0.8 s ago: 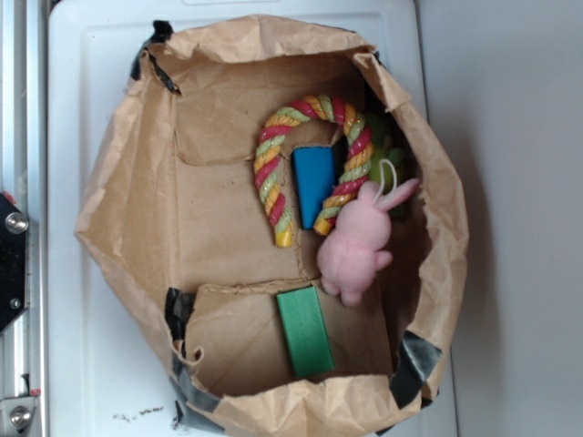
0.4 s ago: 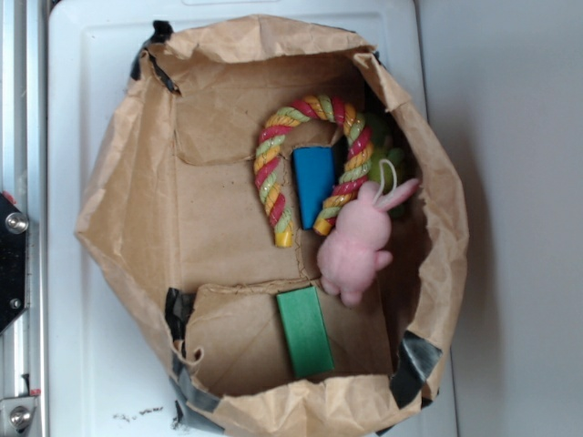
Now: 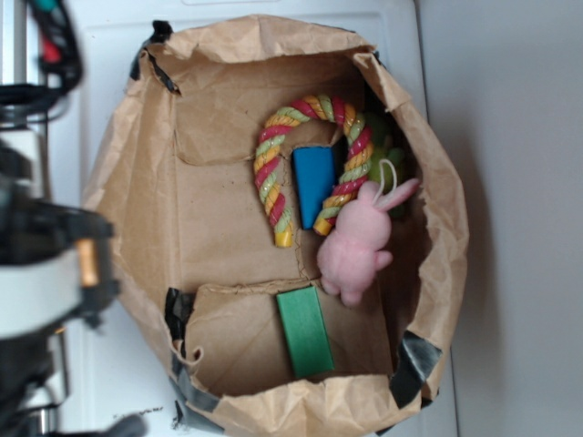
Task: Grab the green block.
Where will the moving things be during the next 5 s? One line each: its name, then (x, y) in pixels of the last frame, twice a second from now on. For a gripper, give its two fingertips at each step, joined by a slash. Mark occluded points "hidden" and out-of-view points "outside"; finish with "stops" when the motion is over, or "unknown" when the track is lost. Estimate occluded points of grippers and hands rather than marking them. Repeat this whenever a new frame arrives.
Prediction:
pink plush bunny: (358, 242) (358, 242) (358, 242) (358, 242) (355, 243) (350, 243) stops
robot's right gripper: (91, 219)/(94, 368) (268, 227)/(232, 347) (325, 179)/(270, 279) (373, 203)/(317, 286) (402, 278)/(332, 339) (376, 306)/(297, 348) (377, 306)/(298, 348) (388, 358)/(302, 380) (374, 380)/(291, 390) (374, 390)/(297, 395) (358, 378)/(295, 386)

